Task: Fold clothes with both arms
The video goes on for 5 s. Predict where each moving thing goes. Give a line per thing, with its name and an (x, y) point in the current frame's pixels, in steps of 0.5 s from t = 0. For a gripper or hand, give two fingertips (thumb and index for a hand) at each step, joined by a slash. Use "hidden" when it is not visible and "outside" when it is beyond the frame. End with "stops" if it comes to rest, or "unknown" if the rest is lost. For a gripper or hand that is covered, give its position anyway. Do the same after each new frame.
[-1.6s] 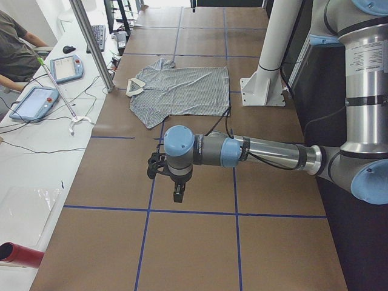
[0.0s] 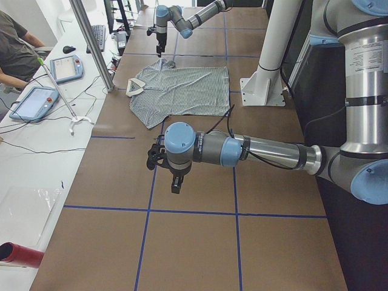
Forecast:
robot's left gripper: (178, 188)/(183, 167) (177, 188)/(183, 166) (177, 187)/(183, 166) (177, 187)/(183, 166) (179, 188)/(184, 167) (179, 187)/(184, 166) (179, 184)/(184, 163) (178, 180)/(184, 159) (173, 156)/(178, 136) (160, 130)/(161, 114) (148, 127)/(149, 114)
robot's right gripper: (161, 59)/(164, 55) (162, 61)/(165, 57) (163, 61)/(165, 58) (163, 61)/(165, 59) (162, 60)/(162, 60) (160, 65)/(160, 65) (156, 73)/(156, 73) (156, 78)/(157, 78) (154, 77)/(158, 72) (158, 69)/(163, 64) (169, 54)/(173, 51)

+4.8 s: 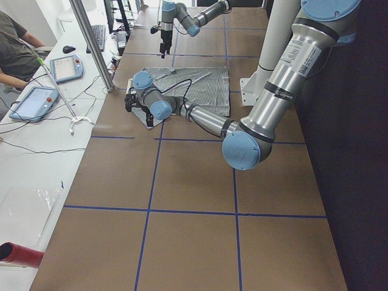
human hand on the right: (45, 49)/(49, 49) (45, 49)/(49, 49) (45, 49)/(49, 49) (45, 49)/(49, 49) (45, 49)/(49, 49) (45, 49)/(49, 49) (45, 49)/(49, 49) (45, 49)/(49, 49) (45, 49)/(49, 49) (45, 49)/(49, 49) (38, 44)/(42, 44)
robot's left gripper: (152, 126)/(153, 112) (149, 128)/(149, 117) (150, 129)/(150, 120) (149, 131)/(149, 123) (150, 129)/(150, 125) (149, 115)/(149, 115) (151, 102)/(151, 102) (153, 101)/(153, 101) (153, 102)/(153, 100) (158, 102)/(156, 93) (163, 101)/(162, 92)
robot's right gripper: (164, 61)/(169, 57) (174, 50)/(178, 47) (175, 49)/(179, 46) (175, 49)/(179, 46) (175, 49)/(180, 46) (176, 50)/(180, 47) (176, 50)/(180, 47) (175, 52)/(179, 49) (179, 53)/(182, 50) (199, 60)/(203, 57) (217, 70)/(222, 67)

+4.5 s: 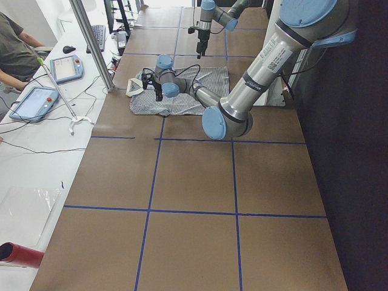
human hand on the left: (29, 84)/(28, 89) outside outside outside outside outside outside outside outside outside (27, 70)/(29, 74)
human hand on the right: (45, 49)/(49, 49) (38, 44)/(42, 44) (31, 39)/(35, 39) outside outside outside outside outside (42, 47)/(47, 47) (39, 50)/(44, 51) (38, 52)/(44, 55)
robot's left gripper: (158, 102)/(157, 93) (163, 101)/(162, 92) (164, 101)/(162, 91) (164, 101)/(162, 91) (164, 101)/(162, 91) (164, 103)/(163, 93) (164, 103)/(163, 93) (178, 99)/(176, 88) (215, 107)/(211, 97) (228, 118)/(224, 110) (231, 120)/(227, 112)
robot's right gripper: (199, 60)/(203, 58) (217, 70)/(223, 67) (219, 72)/(224, 68) (222, 69)/(226, 65) (226, 71)/(230, 67) (227, 71)/(229, 69) (227, 70)/(227, 69) (226, 67)/(226, 67) stops

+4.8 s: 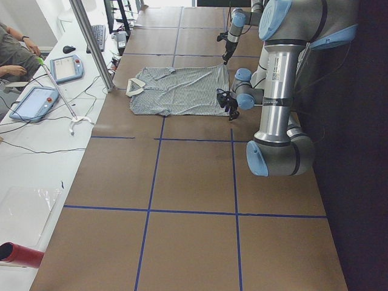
striped polo shirt: (179, 91) (179, 91) (179, 91) (181, 91) (185, 90) (189, 89) (183, 90) (177, 91) (175, 91) (173, 91) (171, 92)
human hand on the left: (24, 70)/(26, 73) (31, 71)/(33, 75) (33, 74)/(35, 77) (32, 77)/(33, 81) (31, 80)/(32, 84) (31, 82)/(30, 86) stops
human hand on the right: (35, 52)/(41, 56) (42, 53)/(48, 53) (48, 50)/(53, 49) stops
robot's left gripper: (230, 120)/(226, 112) (231, 119)/(228, 112) (230, 116)/(229, 114) (229, 112)/(229, 112) (238, 103)/(238, 103) (243, 93)/(243, 93) (213, 91)/(213, 91) (181, 97)/(181, 97) (164, 105)/(164, 105) (159, 107)/(159, 107) (156, 109)/(156, 109)
robot's right gripper: (226, 66)/(226, 66) (226, 66)/(226, 65) (226, 66)/(226, 65) (226, 65)/(226, 65) (233, 61)/(233, 61) (230, 55)/(230, 54) (211, 54)/(212, 54) (189, 58)/(189, 58) (172, 61)/(172, 61) (164, 64)/(164, 64) (162, 66)/(162, 66)

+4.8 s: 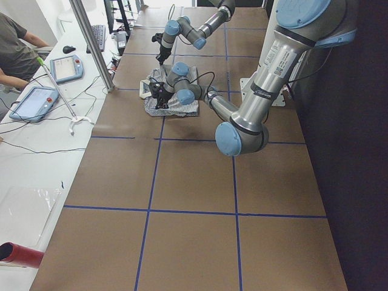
robot's right gripper: (162, 66)/(162, 66) (161, 66)/(161, 66) (161, 65)/(161, 65) (161, 65)/(161, 64) (162, 63)/(162, 63) (161, 62)/(162, 62) (162, 64)/(162, 64) (160, 66)/(163, 64) (161, 64)/(165, 63) (172, 60)/(176, 58) (179, 63)/(183, 61)

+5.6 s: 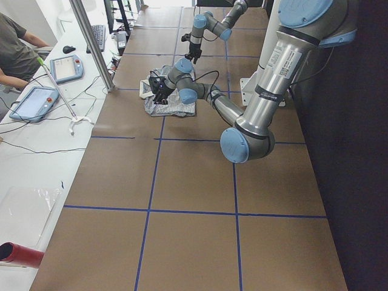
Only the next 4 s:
striped polo shirt: (170, 92) (170, 92) (170, 92) (172, 91) (176, 89) (184, 86) (194, 83) (204, 80) (207, 79)
human hand on the left: (30, 83)/(29, 88) (30, 83)/(29, 88) (30, 83)/(29, 88) (30, 83)/(29, 88) (30, 83)/(29, 88) (30, 83)/(29, 88) (30, 83)/(29, 88) (30, 83)/(29, 88) (33, 77)/(34, 81)
robot's left gripper: (155, 104)/(155, 102) (155, 104)/(154, 101) (155, 104)/(154, 101) (154, 104)/(153, 101) (156, 102)/(155, 100) (172, 93)/(171, 91) (193, 94)/(191, 90) (210, 103)/(208, 98) (213, 106)/(210, 102)
robot's right gripper: (189, 68)/(195, 66) (190, 69)/(196, 67) (190, 71)/(196, 68) (193, 71)/(194, 70) (200, 66)/(200, 66) (231, 58)/(231, 58) (237, 57)/(240, 54) (222, 53)/(229, 47) (219, 52)/(227, 46)

